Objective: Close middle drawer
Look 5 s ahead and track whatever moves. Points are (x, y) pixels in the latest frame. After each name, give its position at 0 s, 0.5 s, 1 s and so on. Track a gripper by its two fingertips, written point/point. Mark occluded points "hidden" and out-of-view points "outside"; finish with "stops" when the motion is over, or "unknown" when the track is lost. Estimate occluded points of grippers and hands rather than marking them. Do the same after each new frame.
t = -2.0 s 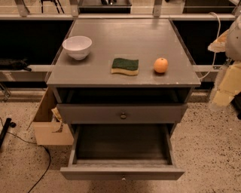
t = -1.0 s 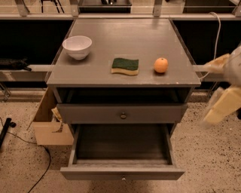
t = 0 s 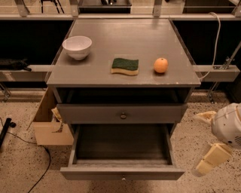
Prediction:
robot gripper: (193, 117)/(194, 173) (183, 134)/(181, 185) (167, 152)/(161, 191) (157, 157)/(150, 191) (151, 160)/(143, 191) (149, 160)/(139, 191) (148, 158)/(137, 191) (148, 162)/(137, 189) (146, 172)/(142, 183) (145, 177)/(143, 182) (143, 178)/(142, 181)

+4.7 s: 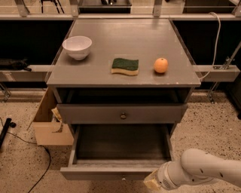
robot gripper: (145, 179)/(144, 182) (142, 178)/(141, 181) (136, 175)/(135, 178) (133, 176)/(132, 179) (132, 183)/(131, 185) (134, 177)/(133, 180) (136, 173)/(135, 175) (138, 171)/(137, 173) (140, 175)/(139, 178) (143, 180)/(143, 183) (150, 185)/(150, 188)

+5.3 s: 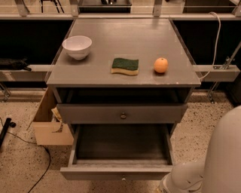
robot gripper: (157, 189)/(156, 191) (155, 190)/(155, 191) outside outside outside (145, 189)/(145, 191) (145, 190)/(145, 191) (135, 190)/(135, 191) (128, 190)/(127, 191) (132, 191)/(132, 191) (136, 191)/(136, 191)

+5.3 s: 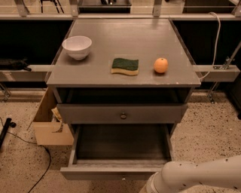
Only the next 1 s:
robot gripper: (139, 191)/(139, 191) (140, 187)/(139, 189) (141, 182)/(140, 185)

